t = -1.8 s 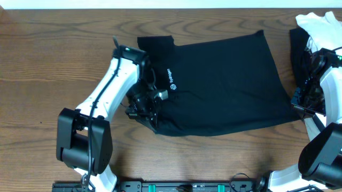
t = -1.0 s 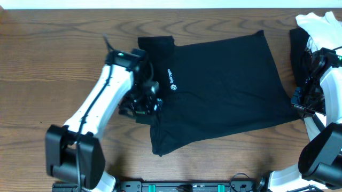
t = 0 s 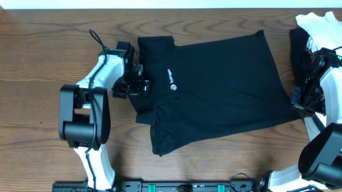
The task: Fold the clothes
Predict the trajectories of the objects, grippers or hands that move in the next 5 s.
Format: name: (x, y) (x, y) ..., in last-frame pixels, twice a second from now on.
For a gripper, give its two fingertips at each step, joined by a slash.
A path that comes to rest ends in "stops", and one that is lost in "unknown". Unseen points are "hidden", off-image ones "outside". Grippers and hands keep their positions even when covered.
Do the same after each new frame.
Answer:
black polo shirt with white logo: (208, 89) (208, 89) (205, 88) (202, 86) (202, 86) (202, 86) (202, 86) (202, 86) (202, 87) (201, 89) (200, 92)
robot's left gripper: (127, 97)/(148, 98) (131, 95)/(132, 95) (114, 82)/(115, 82) (106, 93)/(123, 90) (128, 102)/(145, 98) (132, 109)/(147, 105) (135, 112)/(143, 109) (142, 98)/(146, 97) (142, 113)/(147, 112) (132, 125)/(136, 124) (127, 132)/(136, 129)

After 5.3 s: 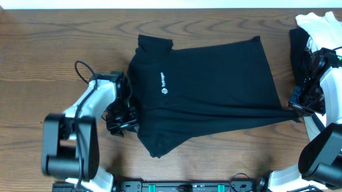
robot's left gripper: (125, 135)/(138, 131) (137, 144)/(150, 141) (145, 151)/(156, 147) (149, 151)/(153, 150) (149, 153)/(155, 151) (152, 151)/(152, 151) (136, 131)/(137, 131) (129, 130)/(129, 130) (132, 129)/(132, 128) (126, 128)/(127, 128) (125, 125)/(125, 125)
robot's right gripper: (300, 116)/(300, 116) (300, 116)/(300, 116) (300, 116)/(300, 116) (300, 116)/(300, 116) (300, 116)/(300, 116) (300, 116)/(300, 116) (295, 115)/(295, 115) (295, 114)/(295, 114) (296, 124)/(296, 124) (304, 128)/(304, 128) (305, 125)/(305, 125)

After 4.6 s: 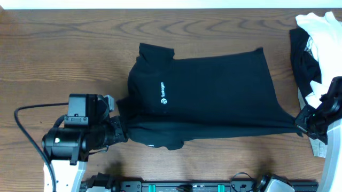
robot's left gripper: (126, 128)/(126, 128) (125, 122)/(125, 122) (128, 113)/(128, 113) (130, 108)/(130, 108) (132, 105)/(132, 105) (130, 105)/(136, 102) (126, 114)/(134, 111) (120, 123)/(131, 119) (137, 130)/(146, 129) (146, 125)/(151, 125) (168, 101)/(171, 102)
robot's right gripper: (305, 129)/(305, 129) (304, 122)/(304, 122) (295, 114)/(295, 114) (285, 109)/(285, 109) (284, 107)/(284, 107) (282, 106)/(287, 109) (281, 110)/(285, 112) (275, 117)/(278, 119) stops

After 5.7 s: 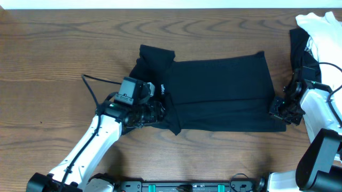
black polo shirt with white logo: (200, 95) (200, 95) (200, 95) (200, 94) (200, 94) (200, 94) (195, 95) (190, 95) (188, 95) stops
robot's left gripper: (156, 115)/(167, 114) (163, 123)/(173, 121) (177, 112)/(177, 112) (181, 87)/(192, 87) (170, 107)/(182, 106) (143, 115)/(157, 112) (135, 119)/(153, 116) (122, 117)/(139, 110) (119, 116)/(136, 110) stops
robot's right gripper: (273, 117)/(277, 119) (273, 118)/(277, 120) (273, 118)/(277, 120) (273, 118)/(277, 120) (273, 118)/(277, 120) (272, 115)/(278, 118) (274, 114)/(281, 117) (274, 119)/(281, 123) (268, 116)/(275, 119) (261, 113)/(265, 114) (246, 116)/(255, 116)

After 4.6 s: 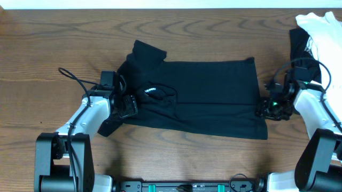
black polo shirt with white logo: (187, 95) (187, 95) (187, 95) (187, 95) (188, 97) (190, 104) (192, 110) stops
robot's left gripper: (119, 116)/(136, 111) (119, 117)/(136, 111) (119, 117)/(136, 111) (118, 117)/(136, 112) (117, 118)/(134, 114) (125, 125)/(128, 124) (127, 129)/(130, 128) (113, 118)/(128, 114) (110, 93)/(128, 89) (121, 68)/(137, 68) (127, 73)/(139, 74)
robot's right gripper: (256, 114)/(261, 115) (247, 115)/(256, 115) (250, 114)/(252, 115) (255, 112)/(255, 112) (260, 111)/(265, 113) (264, 129)/(274, 132) (267, 133)/(277, 137) (270, 130)/(281, 134) (275, 106)/(290, 112) (272, 108)/(288, 114) (272, 109)/(288, 115)

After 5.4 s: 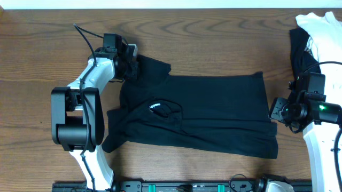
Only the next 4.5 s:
black polo shirt with white logo: (192, 111) (192, 111) (192, 112) (192, 112) (192, 112) (192, 112) (192, 115) (192, 117) (192, 120) (192, 124)
robot's left gripper: (133, 73)/(140, 73) (137, 75)/(137, 75) (138, 72)/(139, 72) (138, 72)/(138, 72) (138, 73)/(138, 73) (138, 73)/(138, 73) (138, 74)/(138, 74) (131, 77)/(131, 77) (127, 86)/(127, 86) (121, 95)/(122, 95)
robot's right gripper: (272, 110)/(288, 116) (272, 110)/(288, 116) (258, 86)/(277, 90) (253, 68)/(269, 71) (251, 70)/(262, 71) (256, 72)/(256, 72) (259, 76)/(259, 76) (274, 76)/(274, 76) (278, 94)/(278, 94) (281, 102)/(281, 102)

